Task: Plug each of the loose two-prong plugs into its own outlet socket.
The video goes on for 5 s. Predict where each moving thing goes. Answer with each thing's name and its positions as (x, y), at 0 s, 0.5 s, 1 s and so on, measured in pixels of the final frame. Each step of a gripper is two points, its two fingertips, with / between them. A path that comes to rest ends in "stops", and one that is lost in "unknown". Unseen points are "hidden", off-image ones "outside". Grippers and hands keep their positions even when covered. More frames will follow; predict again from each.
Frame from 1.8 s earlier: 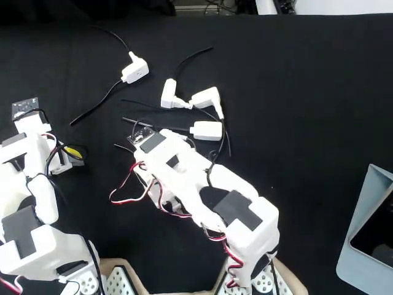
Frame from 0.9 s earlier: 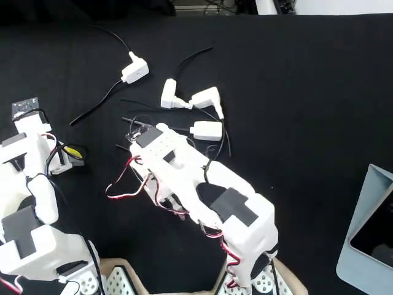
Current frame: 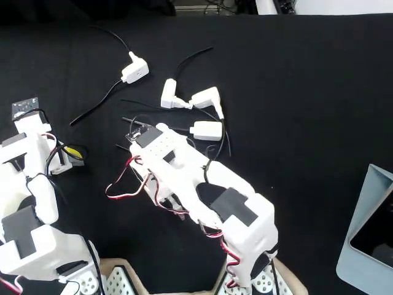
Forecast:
white two-prong plug with black cord: hidden hidden hidden hidden (164, 143) (160, 149) (159, 154) (163, 156) (184, 146) (217, 127) (249, 108)
left gripper: (82, 157)/(66, 156) (82, 157)/(66, 156) (82, 157)/(66, 156) (81, 153)/(59, 152) (91, 146)/(60, 145) (121, 141)/(85, 139) (144, 142)/(105, 138) (156, 145)/(115, 139) (170, 149)/(133, 144) (184, 154)/(156, 152) (199, 158)/(178, 159)
right gripper: (161, 175)/(170, 167) (161, 175)/(170, 167) (159, 171)/(168, 163) (163, 157)/(172, 150) (162, 150)/(173, 144) (155, 154)/(167, 150) (153, 158)/(165, 154) (154, 158)/(166, 154) (175, 147)/(187, 144) (209, 127)/(219, 127) (243, 107)/(252, 110)

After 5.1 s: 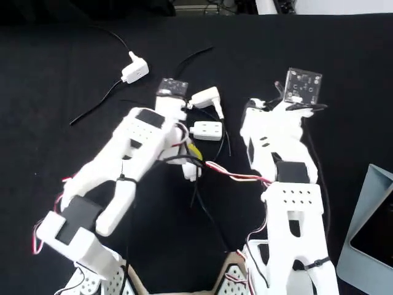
white two-prong plug with black cord: (256, 104) (254, 105) (253, 107) (251, 108) (248, 109) (245, 110) (240, 112) (232, 114) (164, 127) hidden hidden
white two-prong plug with black cord: hidden hidden hidden (156, 156) (151, 158) (146, 160) (147, 160) (149, 160) (148, 160) hidden hidden
white outlet socket with black cord: (191, 167) (166, 166) (141, 165) (116, 163) (107, 162) (100, 161) (102, 160) (105, 160) stops
left gripper: (201, 159)/(183, 161) (177, 157)/(159, 157) (152, 155)/(136, 154) (127, 152)/(112, 150) (118, 154)/(103, 151) (112, 156)/(97, 152) (117, 159)/(100, 150) (124, 162)/(102, 149) (74, 138)/(45, 134) (71, 159)/(45, 160) (70, 159)/(44, 161)
right gripper: (249, 103)/(259, 106) (248, 105)/(257, 108) (246, 106)/(255, 109) (244, 108)/(254, 111) (242, 109)/(251, 112) (239, 110)/(249, 113) (235, 111)/(244, 114) (225, 114)/(235, 117) (157, 130)/(168, 127) (119, 142)/(127, 135) (109, 152)/(118, 144)

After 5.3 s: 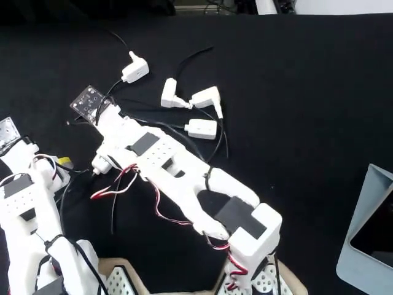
white outlet socket with black cord: (106, 158) (106, 158) (105, 157) (130, 115) (144, 90) stops
right gripper: (104, 157)/(112, 150) (103, 158)/(112, 151) (102, 158)/(111, 151) (126, 115)/(135, 108) (147, 97)/(162, 88) (153, 133)/(172, 121) (149, 162)/(164, 148) (144, 167)/(154, 152) (143, 166)/(150, 153) (142, 164)/(148, 155) (141, 149)/(147, 140)

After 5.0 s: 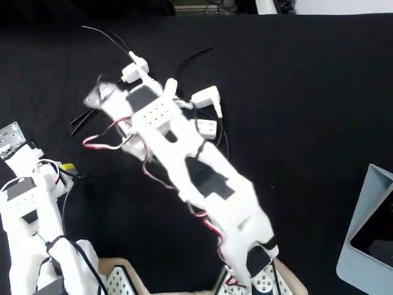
white two-prong plug with black cord: hidden hidden (157, 120) (163, 133) (161, 146) (164, 153) (184, 140) (237, 109) (256, 97) stops
left gripper: (73, 165)/(48, 166) (76, 164)/(50, 165) (90, 149)/(59, 148) (125, 120)/(90, 119) (154, 120)/(117, 114) (163, 141)/(125, 132) (140, 129)/(101, 127) (143, 128)/(111, 120) (163, 134)/(152, 116) (176, 134)/(174, 116) (182, 134)/(182, 120)
right gripper: (141, 149)/(147, 140) (146, 127)/(155, 120) (152, 130)/(165, 124) (157, 141)/(170, 137) (156, 154)/(169, 149) (157, 157)/(170, 152) (177, 143)/(190, 141) (228, 109)/(240, 112) (247, 95)/(257, 101) stops

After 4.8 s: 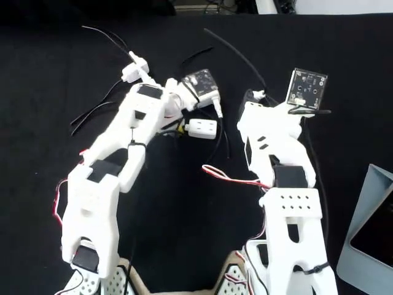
white two-prong plug with black cord: (257, 96) (257, 96) (257, 98) (246, 102) (223, 111) (186, 126) (162, 135) (162, 135) (164, 135) (164, 133) (164, 131)
white outlet socket with black cord: (201, 129) (196, 129) (175, 152) (157, 149) (157, 154) (157, 154) (157, 154) (157, 154) (157, 155) (159, 158) (161, 161)
left gripper: (182, 133)/(183, 117) (181, 136)/(181, 126) (159, 157)/(160, 147) (143, 160)/(141, 149) (138, 167)/(130, 158) (106, 156)/(88, 155) (99, 157)/(81, 157) stops
right gripper: (249, 93)/(258, 100) (249, 93)/(258, 100) (248, 95)/(257, 102) (237, 101)/(247, 106) (215, 113)/(226, 114) (179, 132)/(191, 129) (157, 145)/(168, 139) (157, 145)/(168, 139) (159, 144)/(170, 139) (159, 141)/(170, 136) (158, 138)/(170, 133)

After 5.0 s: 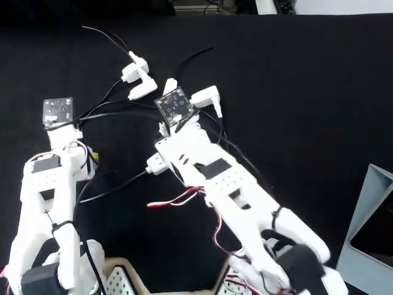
white two-prong plug with black cord: (164, 131) (160, 134) (158, 141) (160, 145) (161, 151) (164, 149) (171, 144) (171, 142) (171, 146) (171, 147) (172, 138)
white outlet socket with black cord: (161, 161) (161, 161) (161, 161) (161, 161) (161, 161) (161, 161) (161, 161) (161, 161) (161, 161) (162, 162) (165, 154)
left gripper: (98, 155)/(79, 155) (112, 129)/(84, 126) (138, 122)/(104, 119) (150, 125)/(114, 123) (153, 133)/(119, 130) (119, 140)/(84, 137) (111, 142)/(75, 139) stops
right gripper: (158, 138)/(170, 133) (154, 141)/(167, 136) (152, 147)/(165, 143) (154, 151)/(166, 146) (155, 155)/(167, 150) (158, 156)/(169, 151) (165, 153)/(176, 148) (165, 151)/(176, 146) (165, 155)/(176, 149) (165, 156)/(176, 150) (166, 146)/(178, 141)

